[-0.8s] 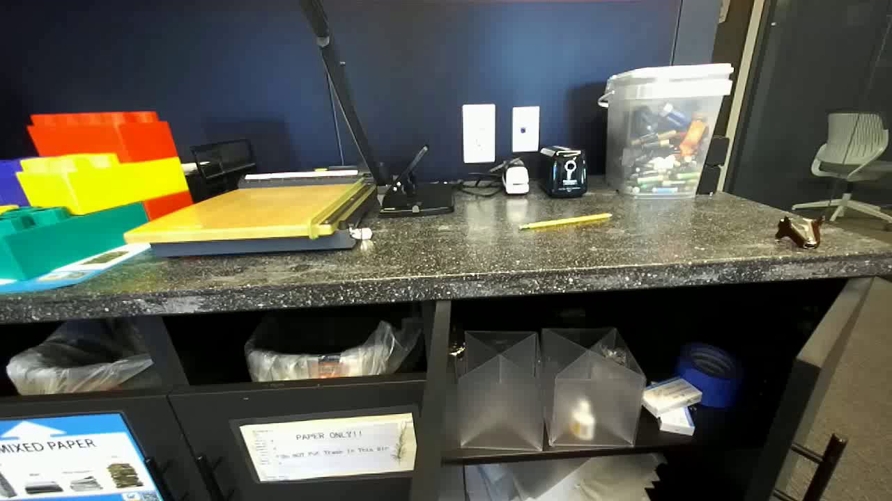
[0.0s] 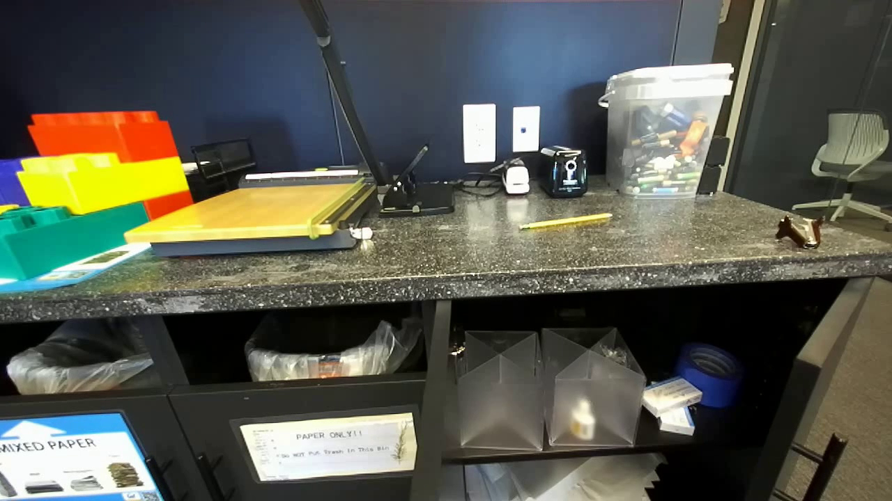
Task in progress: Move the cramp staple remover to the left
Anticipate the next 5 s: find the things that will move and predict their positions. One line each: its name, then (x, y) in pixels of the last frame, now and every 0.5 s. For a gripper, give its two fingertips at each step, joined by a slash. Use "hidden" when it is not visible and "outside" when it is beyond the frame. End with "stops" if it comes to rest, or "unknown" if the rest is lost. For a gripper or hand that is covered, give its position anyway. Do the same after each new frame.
brown staple remover: (799, 231) (799, 231) (799, 231) (799, 231) (799, 231) (799, 231) (770, 221) (699, 196) (618, 208) (551, 229) (549, 245)
gripper: outside outside outside/(805, 49) (873, 168)/(787, 174) (851, 212)/(772, 217) (831, 238)/(764, 242) (813, 241)/(787, 243) (726, 206)/(705, 208) (597, 213)/(578, 216) (559, 229)/(540, 233) (560, 250)/(541, 254)

